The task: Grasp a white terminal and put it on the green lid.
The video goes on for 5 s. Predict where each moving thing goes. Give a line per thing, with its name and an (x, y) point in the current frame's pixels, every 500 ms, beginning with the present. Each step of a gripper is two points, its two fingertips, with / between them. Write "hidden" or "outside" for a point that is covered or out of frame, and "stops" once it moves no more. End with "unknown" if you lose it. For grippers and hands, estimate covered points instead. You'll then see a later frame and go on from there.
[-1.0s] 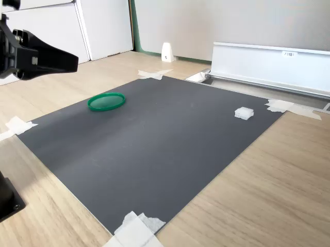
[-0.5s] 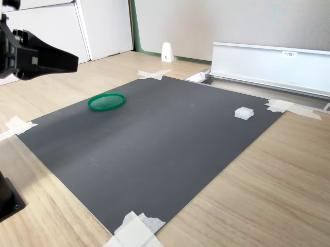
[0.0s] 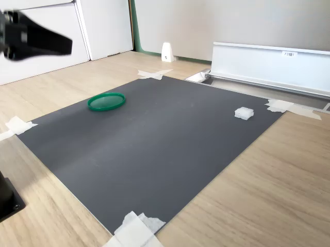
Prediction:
white terminal block: (244, 113) (244, 113) (244, 113) (244, 113) (244, 113) (244, 113) (244, 113) (244, 113) (240, 106) (234, 94) (228, 82)
black robot gripper: (70, 46)/(72, 48) (97, 10)/(100, 12) (134, 15)/(141, 15) (176, 27)/(203, 27) (224, 27)/(265, 29) (223, 63)/(259, 68) (220, 94)/(252, 101) (225, 102)/(257, 110) (224, 101)/(254, 107) (221, 93)/(246, 96) (218, 85)/(238, 86)

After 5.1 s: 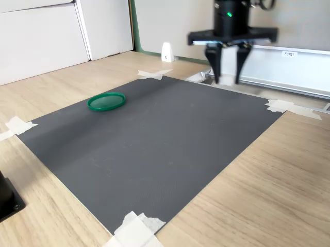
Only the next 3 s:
white terminal block: (227, 80) (150, 60) (107, 80) (106, 91) (108, 93) (109, 96) (109, 97)
black robot gripper: (217, 83)/(237, 84) (142, 64)/(158, 62) (100, 84)/(116, 82) (99, 95)/(114, 92) outside outside outside

